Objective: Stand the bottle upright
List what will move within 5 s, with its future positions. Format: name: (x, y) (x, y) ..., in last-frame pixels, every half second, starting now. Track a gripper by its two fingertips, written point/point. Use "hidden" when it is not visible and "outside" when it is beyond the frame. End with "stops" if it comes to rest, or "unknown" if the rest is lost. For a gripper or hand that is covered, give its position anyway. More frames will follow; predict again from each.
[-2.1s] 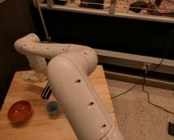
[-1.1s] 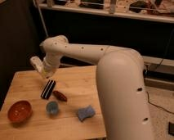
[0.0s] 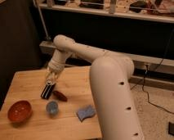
clear plastic bottle: (50, 79) (50, 77) (50, 77) (52, 76) (54, 75) (56, 76) (59, 80) (60, 83) (62, 84) (63, 86) (64, 87)
robot's right gripper: (50, 83)/(51, 83) (51, 79)/(52, 80) (51, 80)/(53, 80) (53, 80)/(54, 80) (53, 76)/(54, 76) (59, 79)/(60, 80) (60, 82)/(61, 82) (61, 84)/(62, 85) (63, 85)/(64, 86) (63, 86)/(64, 86) (64, 87)/(65, 88)

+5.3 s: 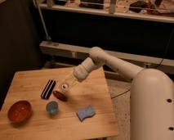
clear plastic bottle: (65, 88) (66, 89) (67, 90) (68, 91) (69, 93) (70, 94) (71, 96) (72, 97) (72, 98) stops
robot's right gripper: (66, 88)/(66, 89) (66, 88)/(67, 89) (67, 89)/(68, 90) (69, 90)/(70, 91) (70, 91)/(71, 92) (70, 91)/(71, 92) (71, 92)/(72, 93) (72, 93)/(73, 94) (72, 94)/(73, 95) (71, 94)/(74, 96) (71, 94)/(74, 96)

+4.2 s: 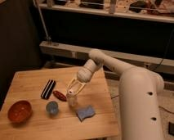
robot's right gripper: (72, 94)/(73, 95) (71, 94)/(74, 96) (71, 94)/(74, 96) (71, 94)/(74, 96) (71, 94)/(74, 96) (71, 94)/(74, 96) (71, 94)/(74, 96) (71, 94)/(74, 96) (71, 94)/(74, 96) (72, 94)/(73, 95) (68, 92)/(77, 98)

